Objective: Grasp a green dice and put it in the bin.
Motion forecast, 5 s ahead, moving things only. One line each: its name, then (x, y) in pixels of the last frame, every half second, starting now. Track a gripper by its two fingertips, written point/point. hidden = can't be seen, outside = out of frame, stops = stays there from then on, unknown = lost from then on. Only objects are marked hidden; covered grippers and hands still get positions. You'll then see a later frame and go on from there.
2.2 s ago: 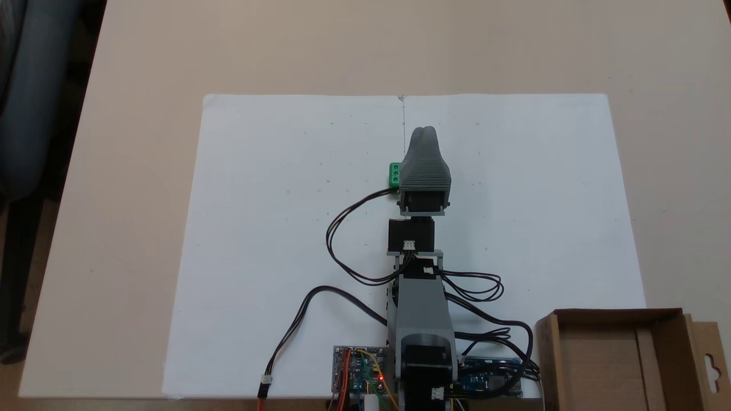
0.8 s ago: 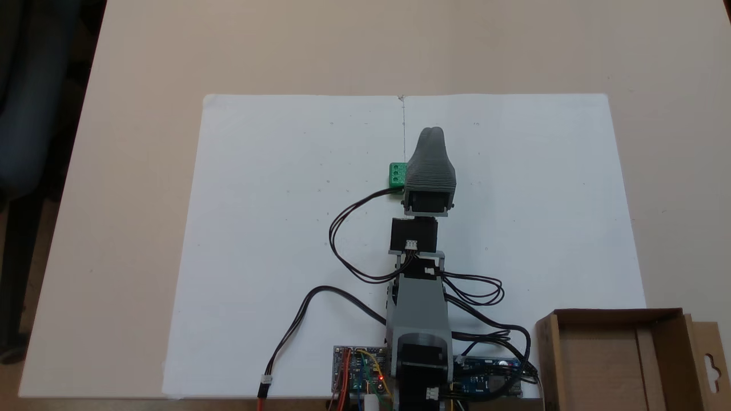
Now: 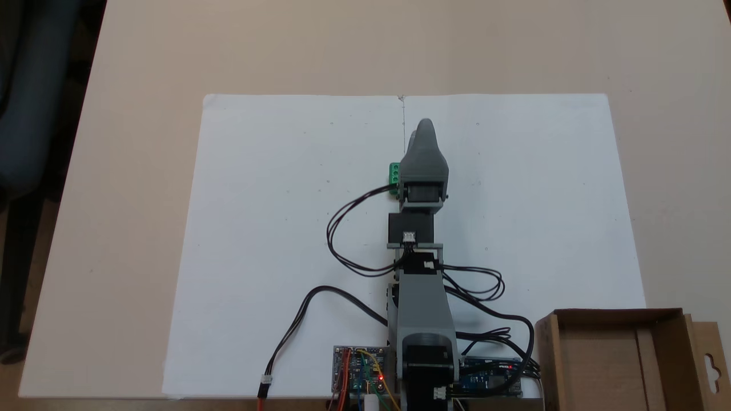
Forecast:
grey robot gripper: (426, 120)/(416, 131) (425, 41)/(420, 83) (417, 73)/(416, 128) (413, 133)/(414, 187) (411, 150)/(413, 202) (410, 150)/(412, 203) (409, 150)/(411, 203) (405, 150)/(408, 202) (403, 153)/(407, 203) stops

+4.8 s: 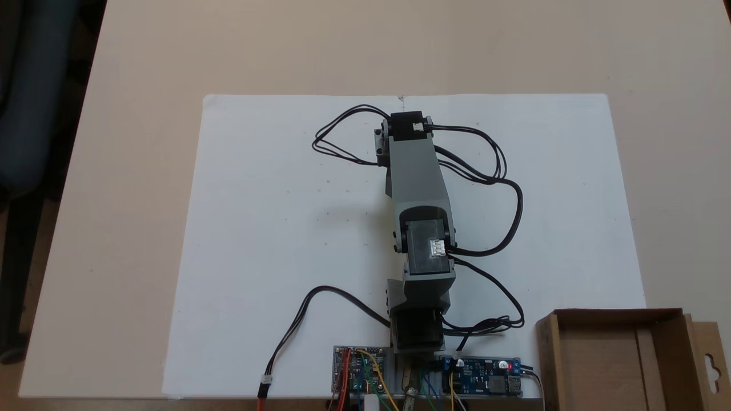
grey robot gripper: (404, 159)/(408, 205) (402, 160)/(405, 204) (401, 161)/(404, 202) (402, 163)/(405, 200) (404, 166)/(406, 198) (403, 168)/(405, 198) (403, 169)/(405, 197) (406, 166)/(408, 195) (410, 158)/(412, 188) (430, 134)/(428, 164) (501, 157)/(489, 181)

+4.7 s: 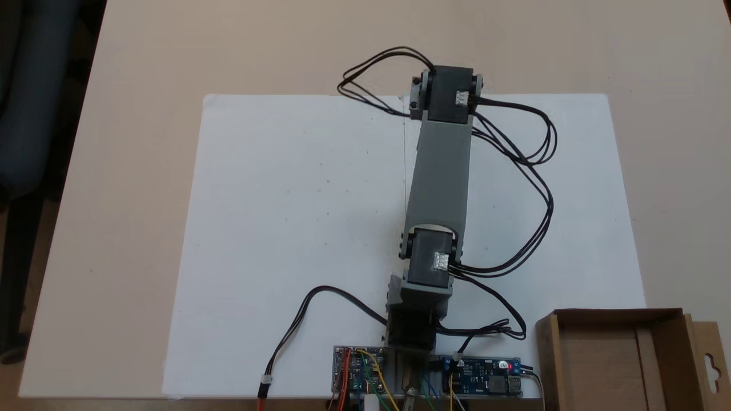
grey robot gripper: (440, 122)/(436, 153) (541, 180)/(525, 200) (643, 237)/(613, 248) (673, 315)/(639, 316) (677, 358)/(637, 354) (689, 281)/(632, 293) (649, 171)/(590, 206) (530, 76)/(498, 133) (450, 95)/(440, 146) (431, 140)/(426, 175) (421, 157)/(418, 183)

